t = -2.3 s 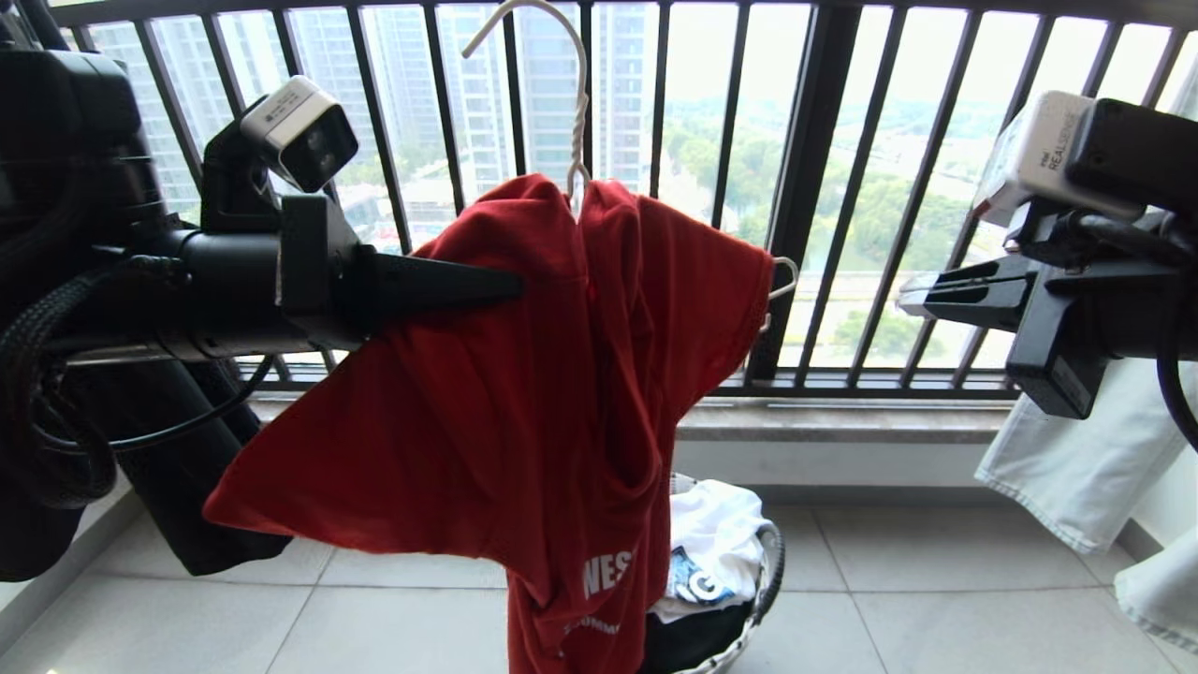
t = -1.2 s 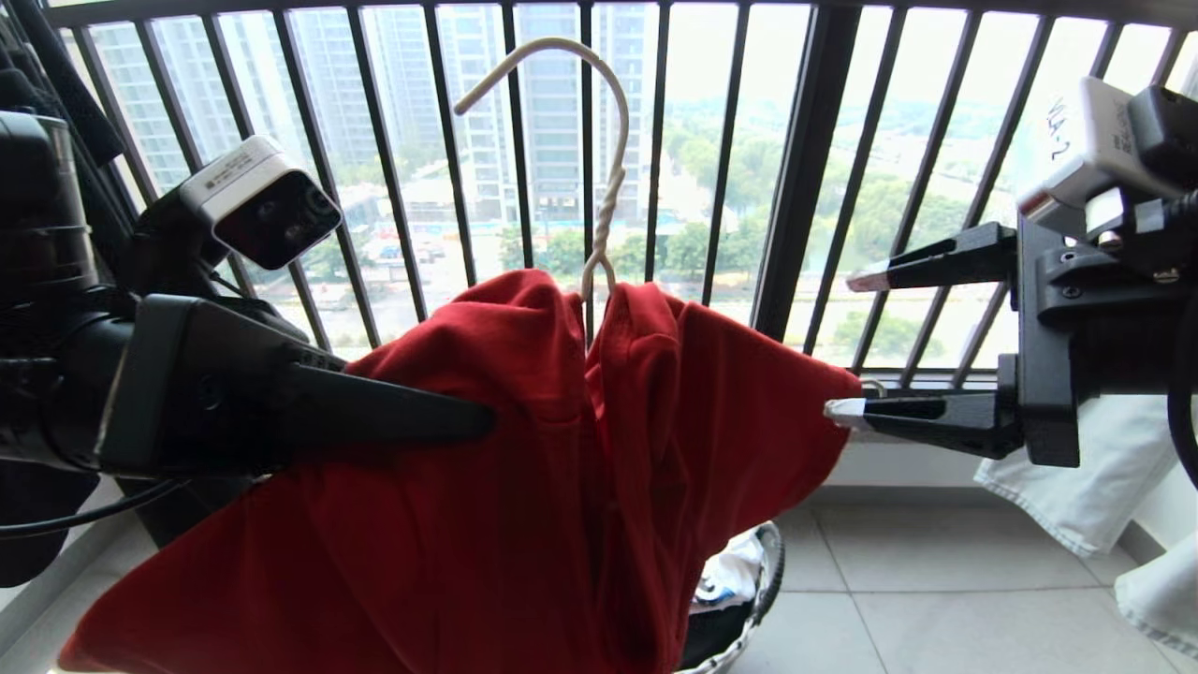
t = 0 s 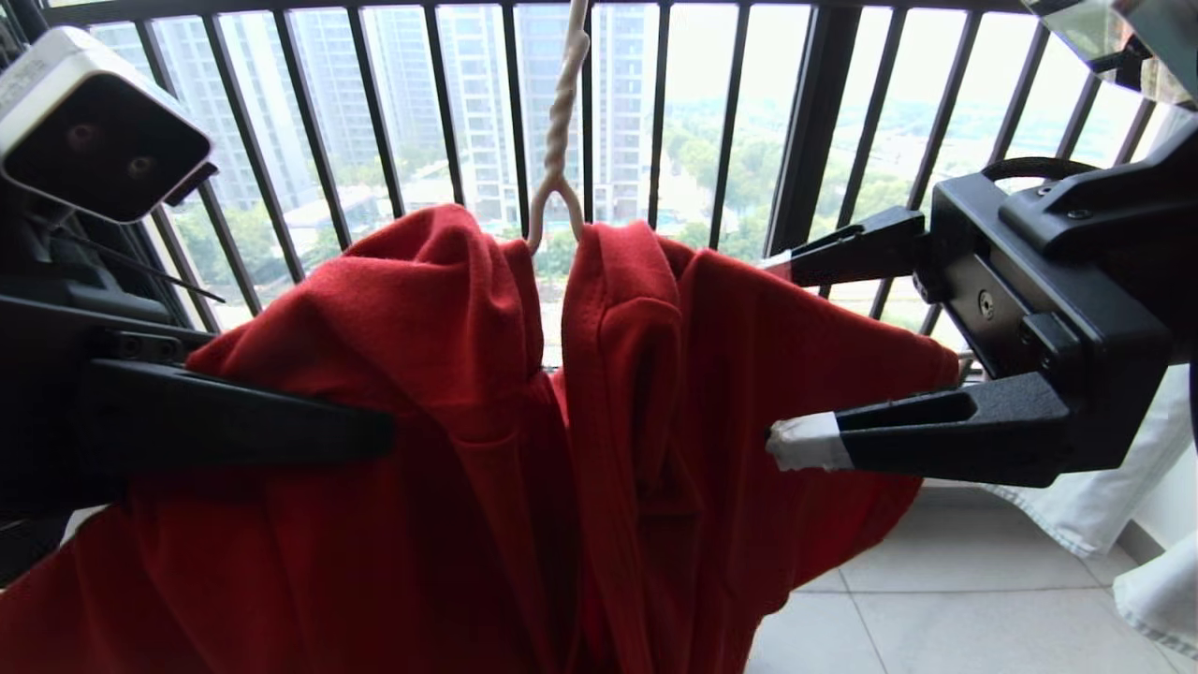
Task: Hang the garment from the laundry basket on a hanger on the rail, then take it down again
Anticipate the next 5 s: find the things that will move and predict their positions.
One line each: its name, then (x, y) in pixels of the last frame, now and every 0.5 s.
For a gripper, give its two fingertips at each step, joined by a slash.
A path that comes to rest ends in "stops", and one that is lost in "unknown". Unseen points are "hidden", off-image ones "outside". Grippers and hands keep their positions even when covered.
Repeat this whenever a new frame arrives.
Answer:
red T-shirt: (490, 515) (508, 524) (521, 524) (533, 531) (548, 538) (572, 528) (611, 505) (620, 500) (635, 492) (653, 470) (685, 439)
white wire hanger: (562, 234) (535, 252) (541, 260) (554, 275) (576, 289) (598, 280) (632, 261) (650, 254) (671, 241) (706, 213) (751, 191)
robot's left gripper: (397, 421)/(383, 423) (298, 478)/(269, 486) (297, 481)/(269, 489) (297, 473)/(270, 480) (363, 442)/(221, 488) (409, 407)/(223, 457) (422, 355)/(300, 373) (378, 306)/(263, 289) (337, 269)/(272, 244) (294, 224)/(291, 222) (293, 188)/(292, 186)
robot's right gripper: (775, 440)/(750, 284) (841, 512)/(772, 331) (814, 412)/(802, 387) (819, 409)/(813, 398) (823, 403)/(818, 393) (834, 393)/(828, 383) (846, 382)/(840, 372) (847, 372)/(842, 363) (849, 363)/(845, 354) (852, 317)/(849, 310) (862, 295)/(860, 289)

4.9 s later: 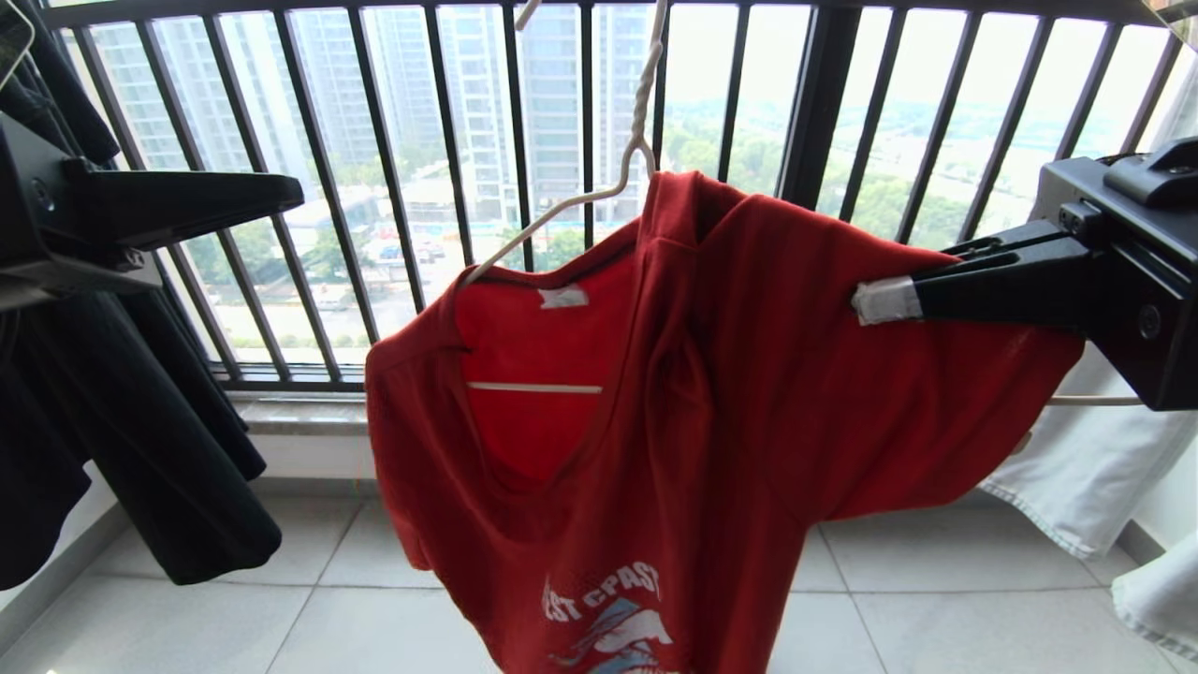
red T-shirt: (683, 440) (695, 430) (734, 427) (743, 432) (745, 447) (745, 455) (748, 454) (761, 453) (774, 451) (784, 440) (788, 412)
white wire hanger: (749, 193) (765, 183) (792, 182) (796, 188) (796, 212) (798, 223) (805, 222) (819, 224) (833, 227) (849, 216) (869, 180)
robot's left gripper: (295, 189)/(294, 186) (286, 184)/(285, 182) (274, 176)/(274, 174) stops
robot's right gripper: (860, 295)/(859, 290) (881, 282)/(879, 277) (898, 271)/(896, 266) (914, 264)/(912, 259) (914, 267)/(912, 263) (911, 279)/(910, 274) (911, 279)/(910, 274) (919, 292)/(918, 288) (924, 295)/(923, 291) (931, 262)/(932, 259) (930, 242)/(932, 240)

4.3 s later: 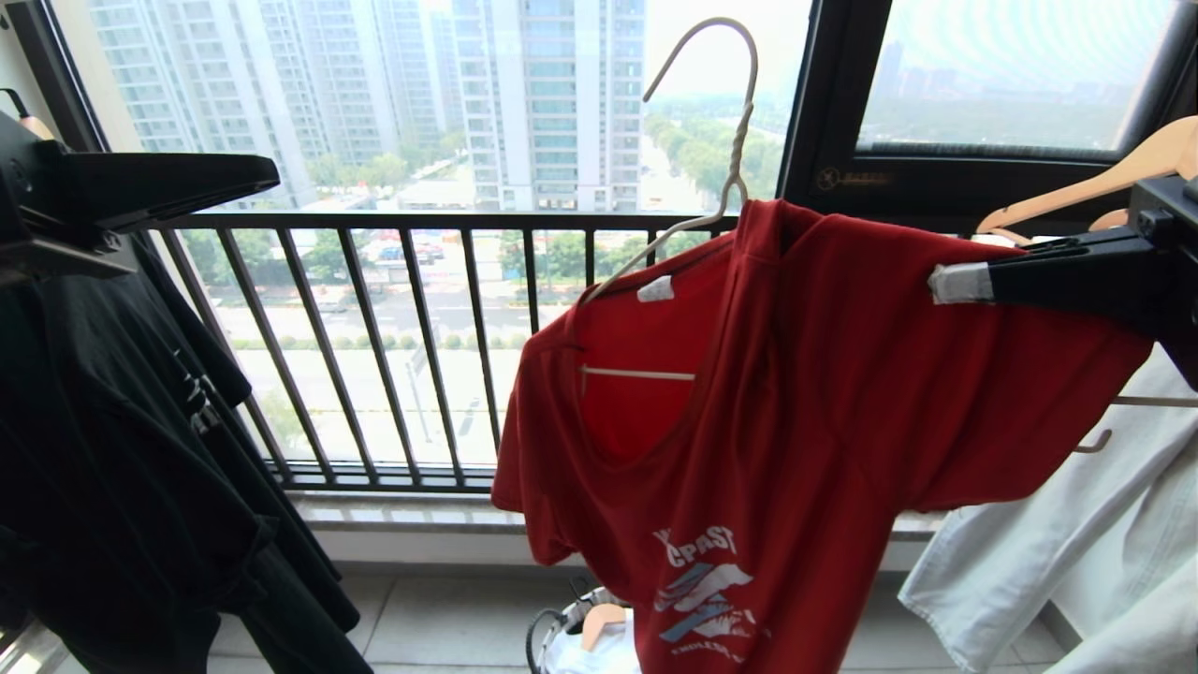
red T-shirt: (782, 449) (786, 421) (789, 393) (781, 364) (773, 335) (766, 338) (760, 352) (736, 362) stops
white wire hanger: (842, 228) (862, 192) (881, 157) (890, 127) (900, 98) (882, 108) (854, 134) (824, 149) (825, 151) (827, 148) (816, 146)
robot's right gripper: (935, 280)/(935, 277) (928, 253)/(930, 251) (947, 210)/(950, 208) (971, 174)/(974, 172) (973, 127)/(976, 125) (932, 135)/(936, 134) (888, 166)/(892, 165) (858, 208)/(863, 206) (838, 224)/(890, 196) (885, 259)/(955, 215) (943, 364)/(1018, 309)

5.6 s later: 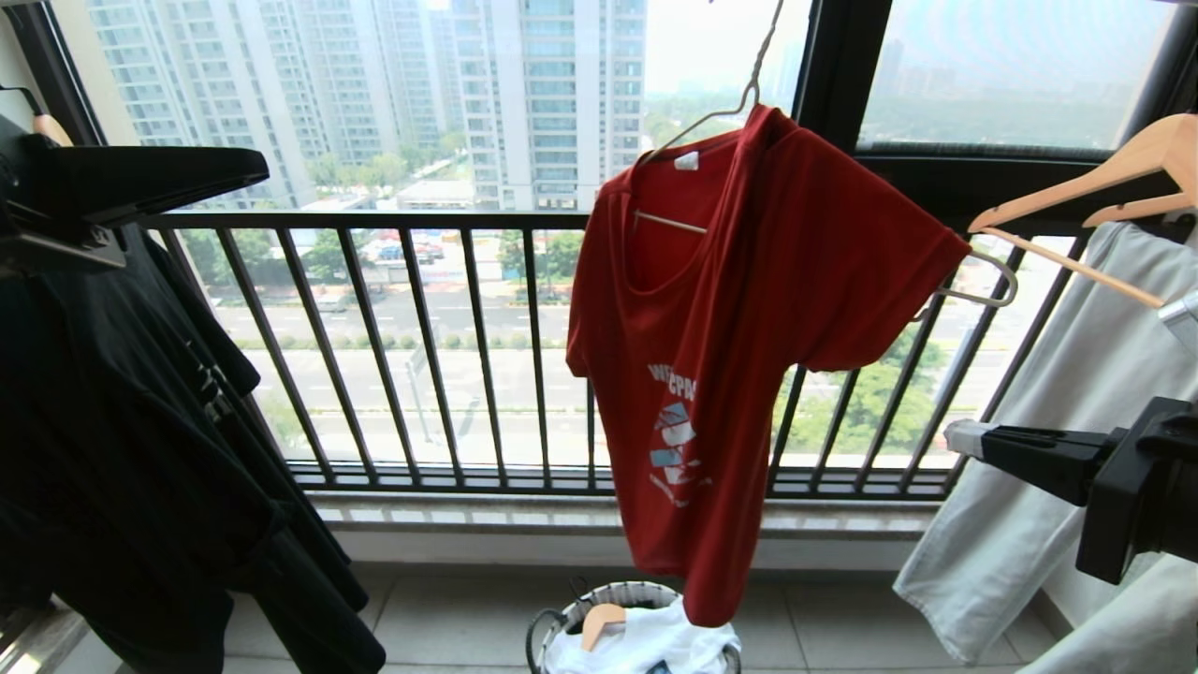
red T-shirt: (745, 344) (762, 356) (737, 361) (742, 361) (746, 361) (753, 362) (773, 365) (793, 369) (782, 370) (734, 362) (735, 353)
white wire hanger: (805, 142) (827, 141) (816, 150) (815, 146) (813, 143) (814, 141) (821, 144) (829, 148) (814, 152) (768, 154) (757, 147)
robot's left gripper: (261, 165)/(260, 163) (263, 166)/(262, 164) (263, 167)/(262, 165) (266, 169)/(265, 166) (266, 168)/(265, 166) (265, 167)/(264, 165) (263, 165)/(262, 163) (261, 164)/(260, 161) (257, 159)/(256, 156) (257, 154)/(256, 151) (302, 180)/(301, 177)
robot's right gripper: (946, 439)/(954, 432) (887, 419)/(911, 406) (813, 372)/(869, 349) (797, 372)/(832, 358) (842, 376)/(843, 375) (892, 412)/(893, 412) (921, 449)/(922, 448) (915, 458)/(929, 453) (903, 502)/(958, 482) (924, 595)/(980, 562) (950, 594)/(951, 593)

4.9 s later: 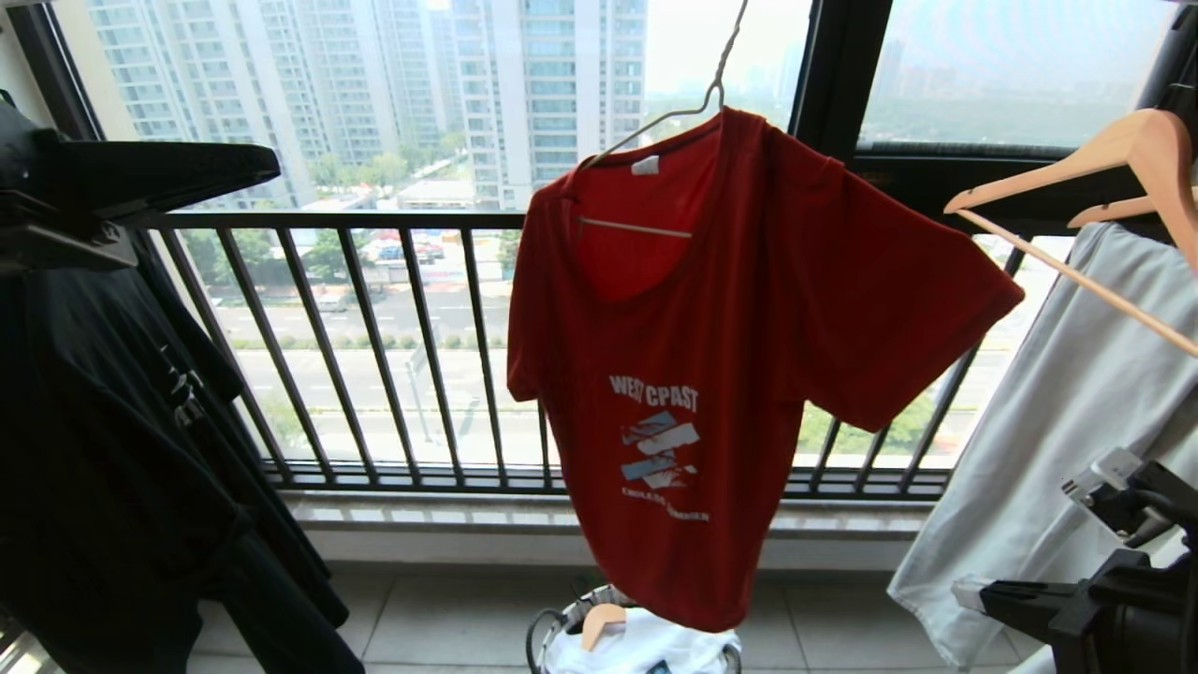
red T-shirt: (726, 350) (759, 360) (792, 370) (818, 380) (787, 382) (740, 382) (725, 384) (735, 388) (758, 393) (766, 384) (762, 373)
white wire hanger: (749, 146) (779, 150) (809, 154) (831, 158) (796, 161) (749, 161) (732, 160) (739, 159) (764, 162) (775, 163) (778, 157)
robot's left gripper: (275, 163)/(274, 160) (368, 226)/(367, 224) (376, 231)/(375, 229) (382, 237)/(382, 235) (383, 236)/(383, 235) (385, 234)/(385, 232) (387, 236)/(387, 234) (379, 230)/(379, 228) (374, 225)/(374, 223) stops
robot's right gripper: (955, 593)/(958, 591) (938, 572)/(939, 571) (929, 548)/(930, 547) (938, 552)/(940, 551) (1032, 455)/(1033, 454) (1105, 340)/(1105, 339) (1002, 239)/(1002, 238) (732, 230)/(733, 229) (716, 301)/(718, 299) (780, 289)/(782, 288) (832, 285)/(834, 284)

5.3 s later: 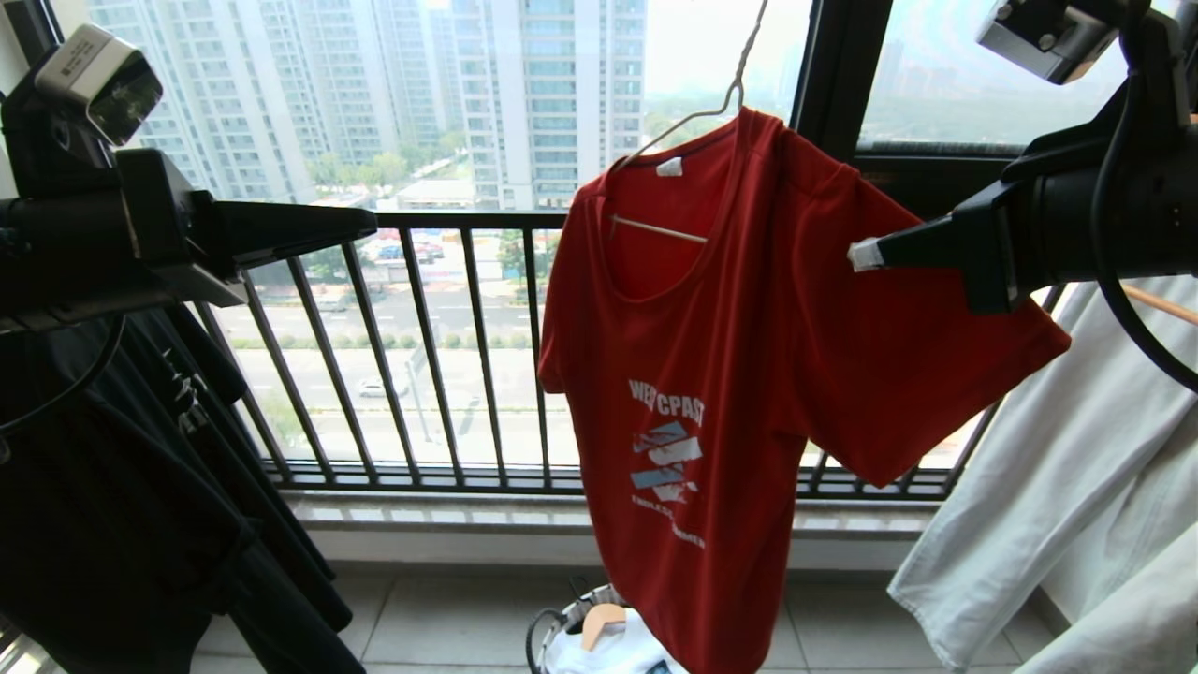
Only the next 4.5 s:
red T-shirt: (758, 367) (721, 351) (734, 341) (760, 336) (767, 328) (750, 337) (749, 345) (772, 350) (790, 347) (780, 332)
white wire hanger: (779, 154) (754, 147) (770, 136) (792, 130) (800, 128) (783, 130) (777, 129) (786, 125) (809, 124) (821, 127)
robot's right gripper: (856, 261)/(858, 260) (851, 221)/(858, 219) (810, 230)/(873, 208) (806, 213)/(900, 189) (818, 202)/(900, 183) (859, 194)/(861, 194) (858, 171)/(860, 170) (860, 131)/(863, 131) (905, 148)/(907, 148) (909, 190)/(911, 191)

